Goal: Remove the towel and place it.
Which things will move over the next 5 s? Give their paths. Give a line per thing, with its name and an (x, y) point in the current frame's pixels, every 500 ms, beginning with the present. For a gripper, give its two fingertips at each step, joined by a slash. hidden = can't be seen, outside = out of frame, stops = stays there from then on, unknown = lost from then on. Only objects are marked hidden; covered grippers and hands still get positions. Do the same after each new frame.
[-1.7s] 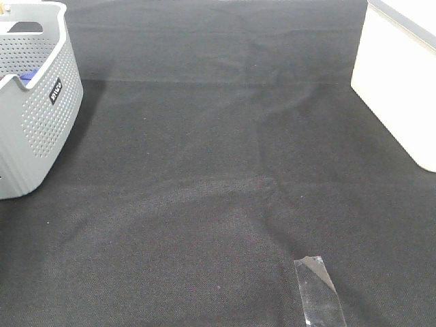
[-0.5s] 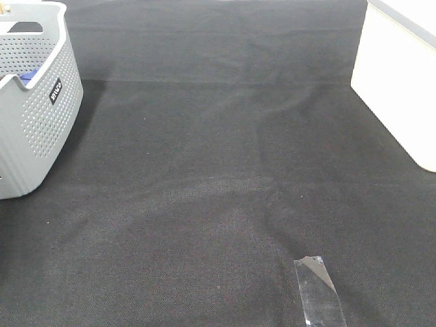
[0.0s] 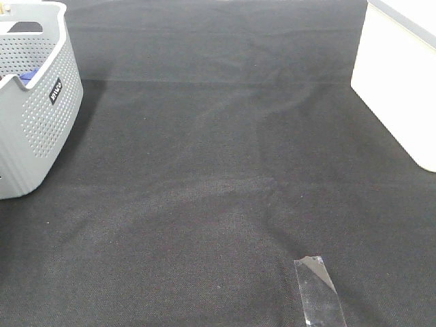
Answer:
brown towel: (1, 78) (1, 78) (4, 67) (20, 48) (74, 48) (110, 50) (120, 50) (120, 49) (120, 49) (121, 48) (114, 41)
right gripper: outside outside outside outside outside (343, 68)/(368, 61) (264, 46)/(292, 34) (173, 67)/(213, 32) (167, 76)/(196, 49) (182, 80)/(194, 68) (206, 48)/(210, 41)

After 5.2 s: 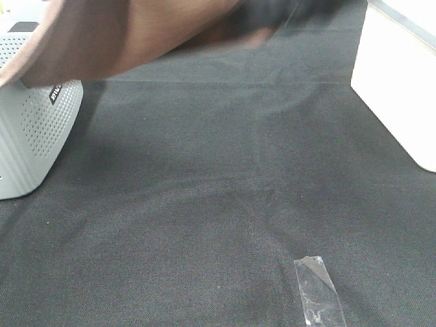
brown towel: (109, 37) (175, 76) (198, 69) (216, 58) (206, 50) (186, 54) (211, 48) (226, 47) (234, 50) (228, 55) (218, 62)

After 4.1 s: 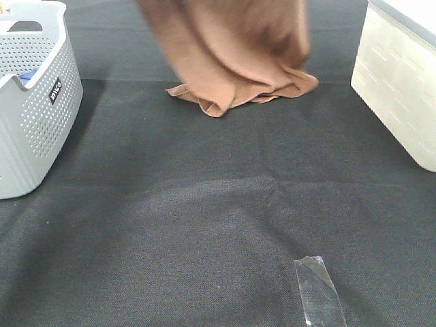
brown towel: (236, 50) (225, 57) (215, 63) (208, 71) (228, 124) (228, 183) (224, 224) (225, 238) (226, 239) (227, 237) (228, 234)
left gripper: outside outside outside (51, 20)/(47, 27) (40, 127)/(36, 136) (25, 232)/(21, 241) outside outside outside outside outside
right gripper: outside outside outside outside (417, 91)/(421, 99) outside outside outside (424, 315)/(429, 320) outside outside

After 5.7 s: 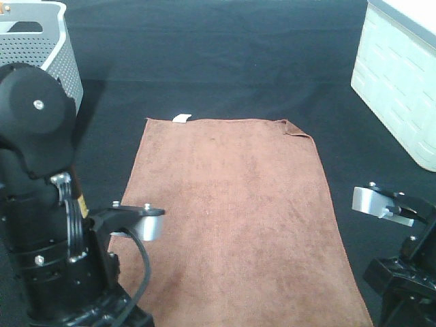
left gripper: outside outside (90, 184)/(152, 200) (93, 131)/(145, 141) (104, 123)/(147, 130) (113, 130)/(155, 136) (123, 137)/(162, 141) (136, 135)/(173, 135) (142, 134)/(175, 133) (148, 133)/(178, 134) (149, 133)/(174, 134)
right gripper: outside outside (401, 188)/(435, 191) (380, 155)/(427, 163) (353, 136)/(396, 145) (326, 134)/(365, 140) (299, 133)/(334, 135) (269, 133)/(302, 130) (272, 136)/(294, 131) (280, 135)/(297, 130) (282, 134)/(297, 130)

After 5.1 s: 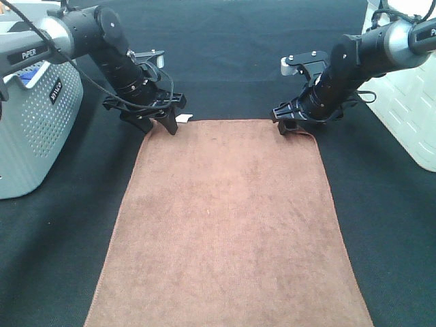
brown towel: (228, 234) (228, 234) (229, 233) (229, 230) (230, 225) (230, 217) (229, 211) stops
left gripper: (149, 133)/(174, 134) (153, 133)/(169, 135) (158, 133)/(163, 135) (157, 124)/(161, 125) (155, 113)/(159, 114) (155, 93)/(159, 93) (154, 79)/(159, 78) (154, 66)/(158, 65) (157, 71)/(161, 70) (159, 76)/(163, 74) (159, 78)/(163, 75)
right gripper: (282, 134)/(297, 130) (293, 132)/(303, 129) (304, 129)/(309, 128) (305, 120)/(309, 118) (305, 109)/(309, 108) (303, 90)/(307, 89) (301, 81)/(306, 80) (300, 72)/(304, 71) (297, 81)/(301, 80) (294, 88)/(299, 88) (296, 85)/(302, 84)

